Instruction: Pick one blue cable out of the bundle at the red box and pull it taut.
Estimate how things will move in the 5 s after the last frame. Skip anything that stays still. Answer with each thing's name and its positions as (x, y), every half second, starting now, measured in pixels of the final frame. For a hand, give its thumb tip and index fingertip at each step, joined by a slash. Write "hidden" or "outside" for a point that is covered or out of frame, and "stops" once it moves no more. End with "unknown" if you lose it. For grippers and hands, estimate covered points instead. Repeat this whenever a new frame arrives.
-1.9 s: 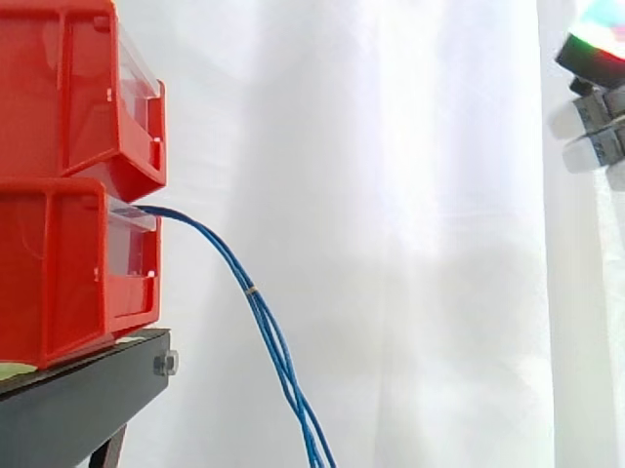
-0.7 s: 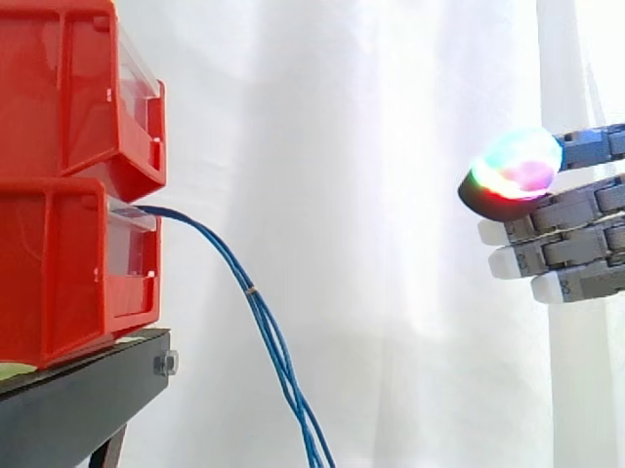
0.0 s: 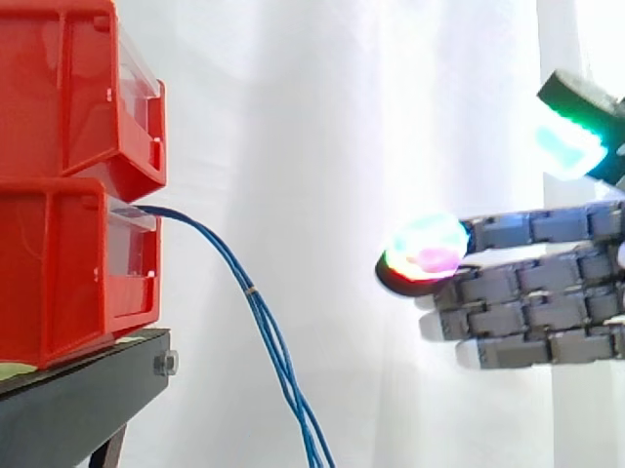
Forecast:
robot hand with glowing fingertips: (561, 147)/(421, 254) (373, 308)/(266, 416) (317, 287)/(226, 392) (278, 277)/(202, 374) (268, 275)/(201, 358) (262, 257)/(197, 330) (255, 238)/(193, 302) (266, 263)/(201, 333) (268, 288)/(207, 348) (265, 310)/(212, 356) (266, 308)/(216, 351)

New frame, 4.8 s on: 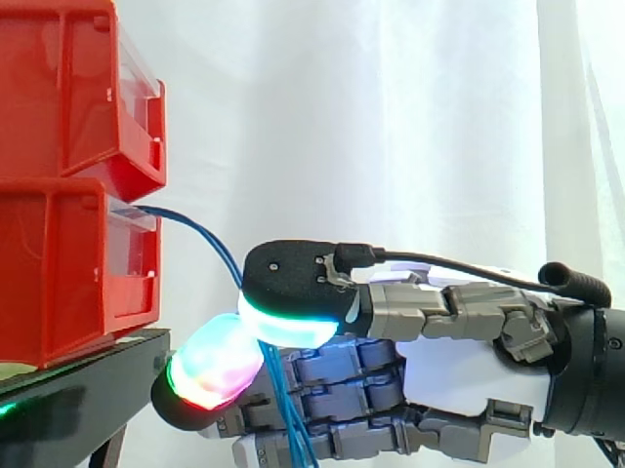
blue cable: (256, 311) (264, 309) (265, 308) (262, 309) (258, 309) (259, 308) (262, 306) (297, 284) (310, 280) (314, 280) (323, 282)
blue cable: (253, 313) (260, 311) (261, 310) (258, 311) (255, 311) (256, 311) (259, 307) (290, 277) (303, 273) (310, 276) (318, 278)
blue cable with beige tie: (250, 314) (257, 312) (258, 311) (256, 312) (253, 312) (253, 312) (256, 309) (287, 280) (300, 275) (305, 276) (312, 277)
robot hand with glowing fingertips: (264, 323)/(215, 361) (270, 287)/(218, 336) (272, 279)/(220, 330) (270, 290)/(221, 336) (269, 302)/(222, 342) (269, 310)/(224, 342) (269, 307)/(225, 329) (305, 280)/(263, 300) (330, 280)/(286, 311) (335, 272)/(295, 318) (325, 255)/(297, 308)

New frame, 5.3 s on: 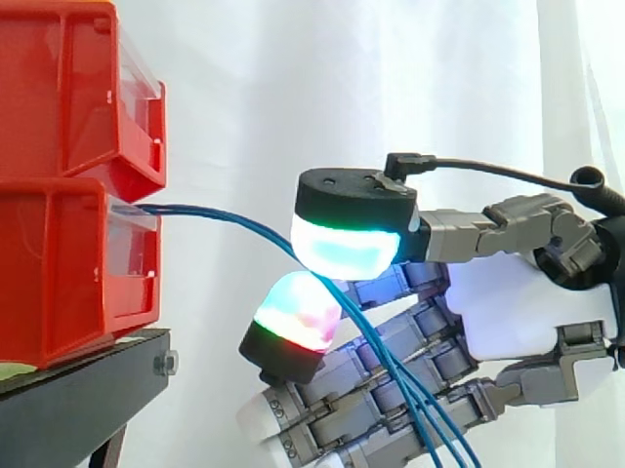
blue cable: (332, 288) (335, 273) (327, 277) (322, 278) (324, 276) (331, 279) (336, 282) (339, 282) (342, 283) (343, 283) (343, 274)
blue cable: (325, 281) (331, 270) (320, 269) (314, 267) (316, 268) (322, 271) (328, 276) (331, 276) (334, 276) (334, 276) (323, 260)
blue cable with beige tie: (320, 280) (314, 285) (302, 291) (295, 292) (286, 293) (255, 305) (250, 308) (250, 309) (249, 310) (243, 312) (239, 312)
robot hand with glowing fingertips: (327, 255)/(301, 304) (353, 291)/(318, 318) (364, 270)/(318, 326) (343, 268)/(315, 329) (337, 257)/(314, 323) (328, 247)/(309, 304) (331, 251)/(309, 304) (333, 251)/(309, 301) (334, 251)/(310, 299) (337, 253)/(310, 299) (353, 273)/(304, 284)

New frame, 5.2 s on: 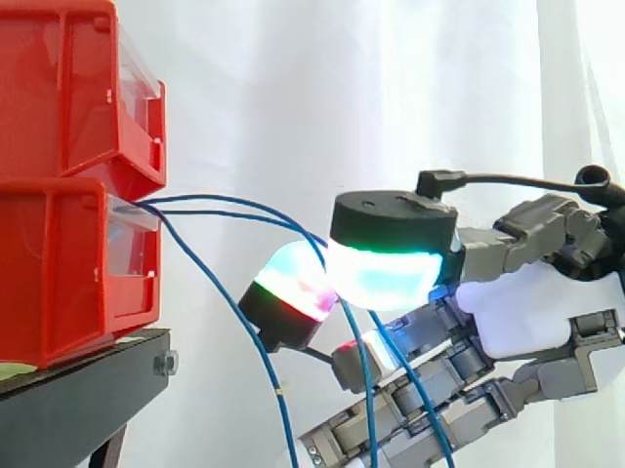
blue cable: (344, 267) (351, 264) (347, 266) (348, 268) (349, 269) (346, 271) (343, 273) (352, 274) (349, 272) (358, 271) (358, 275)
blue cable: (316, 249) (319, 250) (319, 253) (322, 256) (322, 258) (315, 259) (311, 262) (319, 263) (313, 259) (323, 256) (309, 258)
robot hand with glowing fingertips: (363, 287)/(301, 273) (343, 234)/(300, 265) (331, 211)/(302, 269) (330, 220)/(304, 273) (334, 234)/(304, 276) (341, 238)/(303, 277) (340, 221)/(302, 282) (337, 241)/(309, 278) (344, 210)/(307, 278) (338, 230)/(314, 276) (349, 238)/(310, 275)

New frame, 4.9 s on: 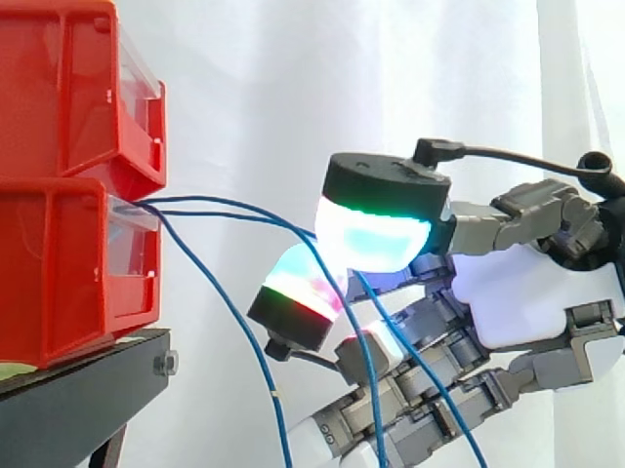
blue cable: (358, 275) (355, 277) (355, 274) (355, 272) (358, 268) (374, 261) (386, 257) (390, 255) (388, 254) (385, 251) (394, 255)
blue cable: (316, 255) (279, 268) (266, 278) (254, 288) (243, 296) stops
blue cable with beige tie: (235, 312) (231, 312) (225, 314) (218, 316) (212, 318) stops
robot hand with glowing fingertips: (355, 247)/(311, 274) (325, 203)/(307, 278) (323, 207)/(305, 274) (322, 211)/(304, 270) (321, 214)/(303, 264) (321, 203)/(306, 250) (323, 180)/(311, 243) (324, 195)/(312, 239) (330, 191)/(312, 239) (320, 184)/(311, 238) (323, 195)/(313, 240)

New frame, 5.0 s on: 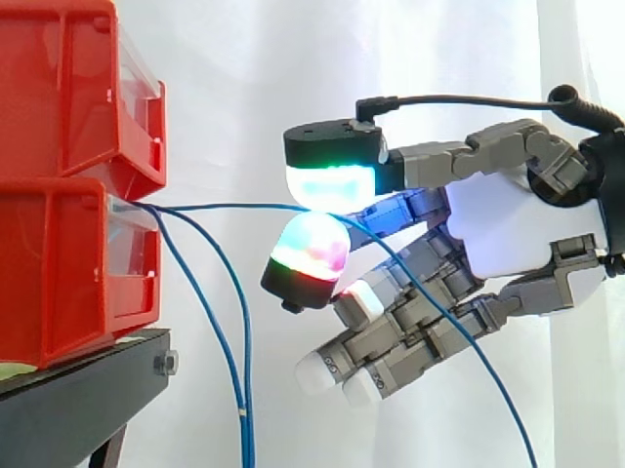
blue cable: (394, 255) (386, 254) (388, 254) (390, 254) (380, 258) (370, 262) (361, 250) (367, 248) (375, 251) stops
robot hand with glowing fingertips: (323, 195)/(313, 240) (337, 195)/(312, 241) (331, 195)/(312, 241) (325, 195)/(311, 241) (332, 198)/(311, 241) (340, 202)/(311, 241) (336, 202)/(309, 236) (334, 196)/(309, 233) stops

